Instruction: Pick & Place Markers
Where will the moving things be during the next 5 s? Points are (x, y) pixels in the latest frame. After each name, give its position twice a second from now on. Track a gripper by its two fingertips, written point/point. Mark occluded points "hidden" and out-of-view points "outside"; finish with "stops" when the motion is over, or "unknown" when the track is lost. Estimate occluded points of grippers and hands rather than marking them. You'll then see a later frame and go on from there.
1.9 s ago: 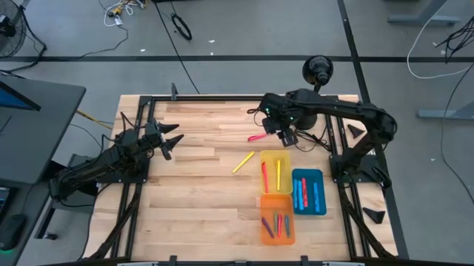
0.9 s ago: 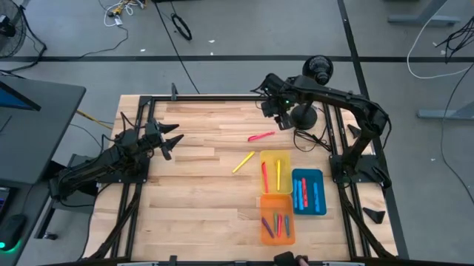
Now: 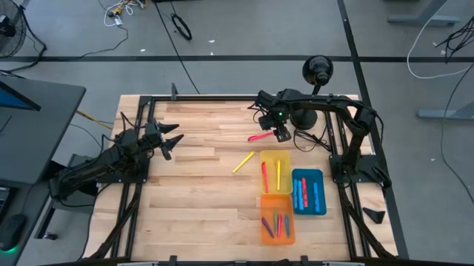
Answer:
pink highlighter: (261, 137) (261, 137) (261, 137) (261, 136) (261, 133) (269, 125) (277, 123) (282, 129) (280, 146) (276, 161) (274, 167)
robot's right gripper: (276, 134)/(273, 126) (274, 140)/(271, 132) (271, 139)/(268, 131) (270, 135)/(269, 132) (270, 133)/(270, 133) (278, 129)/(278, 129) (286, 131)/(286, 131) (285, 138)/(285, 138) (280, 152)/(280, 152) (277, 171)/(277, 171) (273, 177)/(273, 177)

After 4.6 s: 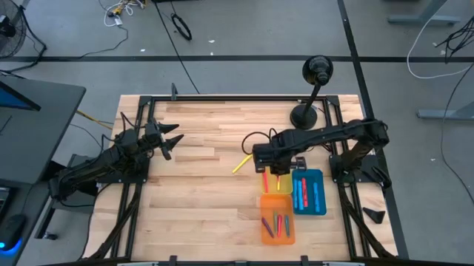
pink highlighter: (276, 164) (274, 168) (272, 171) stops
robot's right gripper: (277, 174)/(277, 174) (272, 178)/(272, 178) (272, 180)/(272, 180) (269, 180)/(271, 180) (267, 180)/(274, 180) (264, 174)/(270, 173) (258, 170)/(261, 165) (261, 165)/(259, 159) (260, 161)/(256, 156) (248, 162)/(244, 157) (245, 170)/(241, 165)

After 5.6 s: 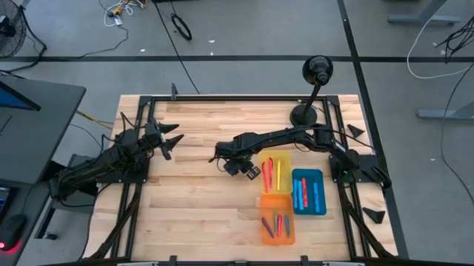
robot's right gripper: (242, 169)/(238, 165) (239, 170)/(238, 169) (239, 169)/(239, 169) (237, 166)/(237, 166) (245, 170)/(245, 170) (270, 173)/(270, 173) (283, 172)/(283, 172) (278, 177)/(278, 177) (276, 181)/(276, 181) (277, 181)/(273, 180) (276, 179)/(270, 178)

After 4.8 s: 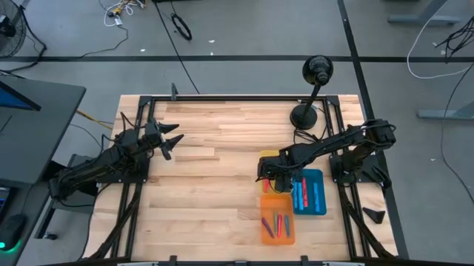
robot's right gripper: (277, 180)/(271, 179) (271, 176)/(266, 171) (245, 145)/(246, 138) (259, 126)/(261, 120) (280, 134)/(281, 128) (288, 146)/(288, 140) (292, 151)/(292, 145) stops

